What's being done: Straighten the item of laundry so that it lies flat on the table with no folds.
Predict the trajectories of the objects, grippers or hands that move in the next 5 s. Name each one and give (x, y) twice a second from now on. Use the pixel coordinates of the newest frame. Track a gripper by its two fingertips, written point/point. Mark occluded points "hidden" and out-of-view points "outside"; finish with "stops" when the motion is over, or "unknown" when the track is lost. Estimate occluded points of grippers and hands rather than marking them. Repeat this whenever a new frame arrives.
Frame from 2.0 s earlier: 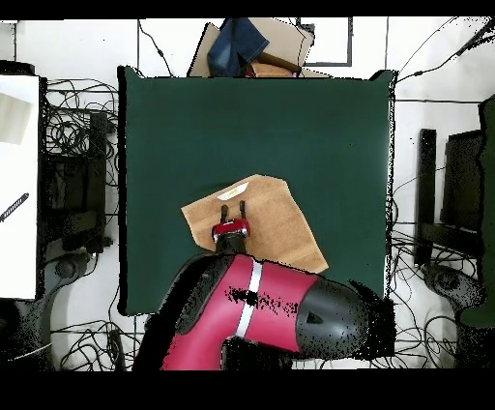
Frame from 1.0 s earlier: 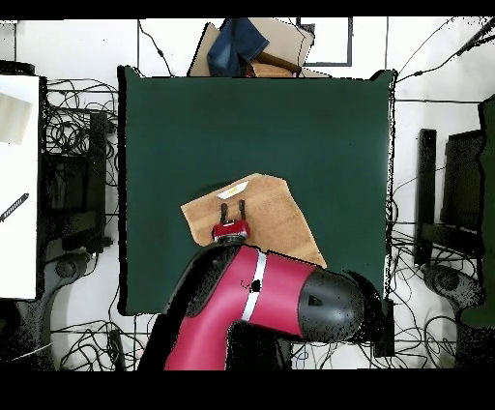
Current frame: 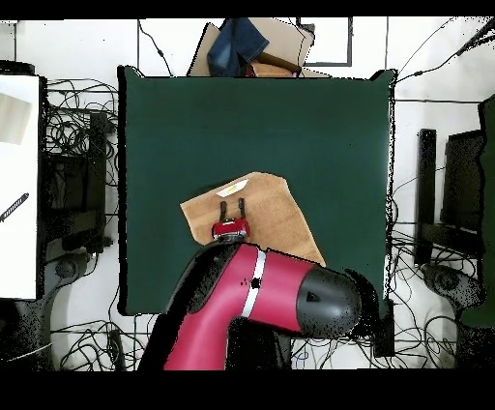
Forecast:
tan towel with white label: (255, 223) (250, 191) (247, 176) (248, 174) (248, 177) (249, 178) (249, 180) stops
gripper: (222, 203)/(234, 200) (219, 177)/(233, 175) (219, 153)/(233, 151) (220, 144)/(234, 143) (221, 149)/(235, 150) (222, 158)/(236, 159) (224, 163)/(238, 163) (223, 168)/(237, 168) (221, 180)/(235, 180) (223, 190)/(237, 190) (236, 195)/(251, 195)

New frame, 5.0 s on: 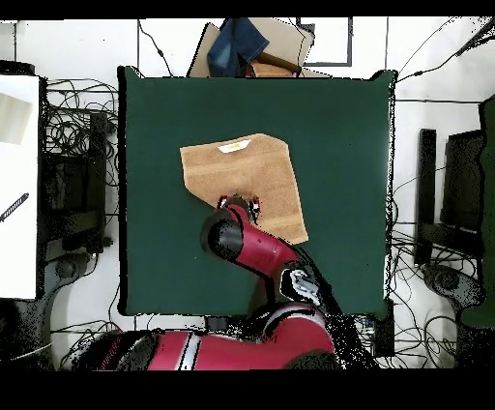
gripper: (236, 195)/(251, 196) (231, 209)/(245, 210) (253, 202)/(266, 205) (280, 194)/(293, 198) (272, 196)/(284, 201) (262, 200)/(273, 206) (267, 197)/(278, 202) (282, 193)/(293, 198) (287, 191)/(299, 196) stops

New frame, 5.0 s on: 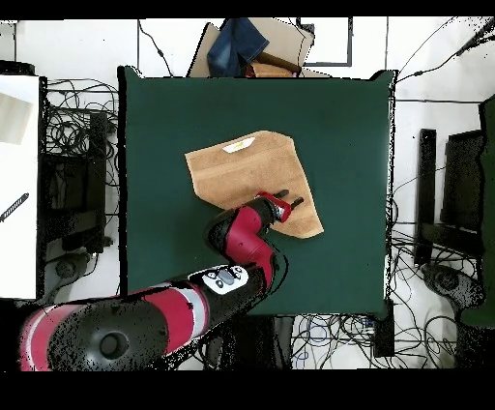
tan towel with white label: (257, 181) (258, 180) (268, 179) (272, 179) (272, 179) (270, 179) (268, 179) stops
gripper: (287, 191)/(299, 196) (288, 189)/(300, 194) (299, 185)/(311, 188) (306, 184)/(318, 187) (305, 183)/(318, 186) (302, 183)/(315, 187) (290, 179)/(303, 183) (274, 173)/(288, 177) (272, 173)/(286, 176) (272, 172)/(285, 175) (256, 174)/(270, 178)

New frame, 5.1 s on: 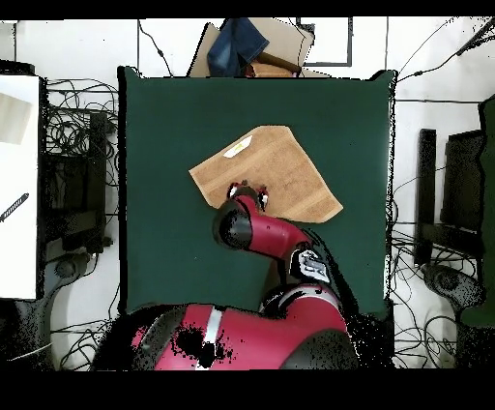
gripper: (243, 182)/(257, 185) (240, 191)/(254, 193) (260, 189)/(274, 193) (261, 191)/(275, 195) (259, 197)/(273, 200) (259, 198)/(272, 201) (260, 195)/(274, 198) (261, 178)/(276, 181) (259, 169)/(274, 172) (241, 180)/(257, 182) (257, 151)/(272, 154)

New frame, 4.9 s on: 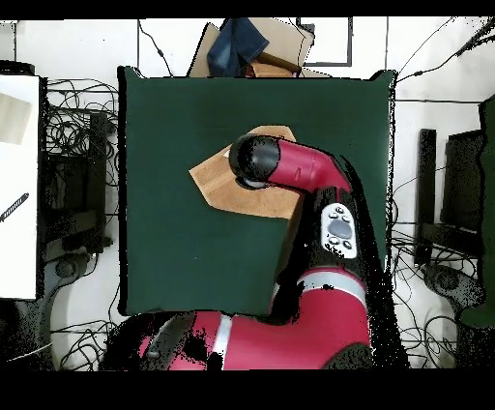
gripper: (252, 159)/(267, 162) (290, 121)/(305, 125) (283, 131)/(298, 136) (274, 136)/(289, 140) (271, 132)/(286, 135) (268, 134)/(283, 137) (266, 141)/(280, 144) (254, 146)/(268, 148) (244, 161)/(258, 162) stops

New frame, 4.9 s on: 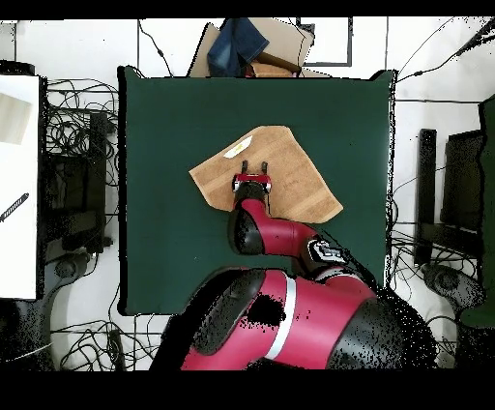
gripper: (244, 161)/(258, 162) (245, 160)/(259, 161) (245, 163)/(259, 163) (246, 165)/(260, 165) (251, 190)/(265, 191) (243, 209)/(257, 211) (242, 209)/(256, 211) (243, 208)/(256, 210) (244, 207)/(258, 209) (245, 209)/(259, 211) (238, 210)/(252, 213)

